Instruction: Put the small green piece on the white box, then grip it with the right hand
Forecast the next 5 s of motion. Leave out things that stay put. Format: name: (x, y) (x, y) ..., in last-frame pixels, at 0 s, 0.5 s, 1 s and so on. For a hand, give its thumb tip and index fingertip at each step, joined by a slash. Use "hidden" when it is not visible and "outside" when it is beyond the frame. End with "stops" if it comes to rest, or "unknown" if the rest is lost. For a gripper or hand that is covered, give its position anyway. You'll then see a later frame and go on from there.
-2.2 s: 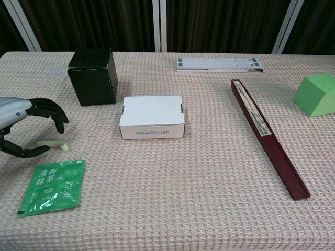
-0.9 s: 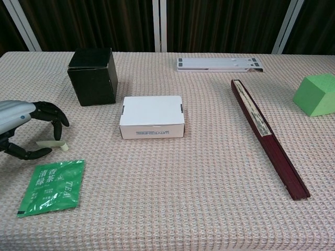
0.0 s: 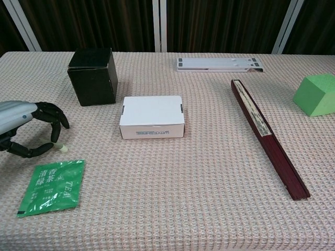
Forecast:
small pale green paper strip: (56, 145) (60, 137) (95, 123) (144, 112) (159, 106) (157, 104) (157, 104) (160, 104) stops
left robot hand: (53, 144)/(54, 142) (59, 134)/(60, 133) (94, 121)/(95, 119) (144, 111)/(145, 110) (159, 104)/(160, 103) (156, 103)/(157, 102) (156, 102)/(159, 100) (159, 100)/(170, 94) (146, 106)/(164, 83) (61, 83)/(63, 47) outside

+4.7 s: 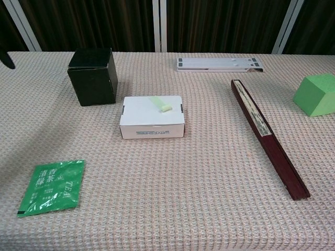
small pale green paper strip: (160, 104) (160, 104) (160, 104) (160, 104) (161, 104) (161, 104) (164, 105) (165, 106) stops
right robot hand: outside (252, 58)/(220, 46) (195, 79)/(178, 86) (182, 94)/(169, 100) (173, 96)/(160, 102) (174, 96)/(161, 104) (178, 96)/(166, 107) (180, 102)/(170, 115) (181, 105)/(173, 121) (182, 105)/(174, 121) (184, 101)/(175, 118)

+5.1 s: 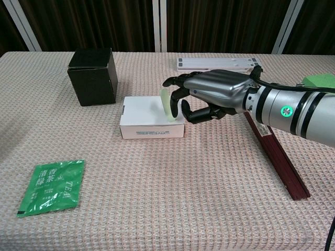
right robot hand: (184, 100)/(175, 117) (185, 103)/(177, 121) (182, 103)/(173, 122) (179, 102)/(170, 120) (179, 105)/(170, 123) (179, 105)/(170, 123) (181, 101)/(171, 119) (179, 97)/(168, 115) (182, 99)/(172, 117) (182, 94)/(170, 112) (252, 66)/(221, 44)

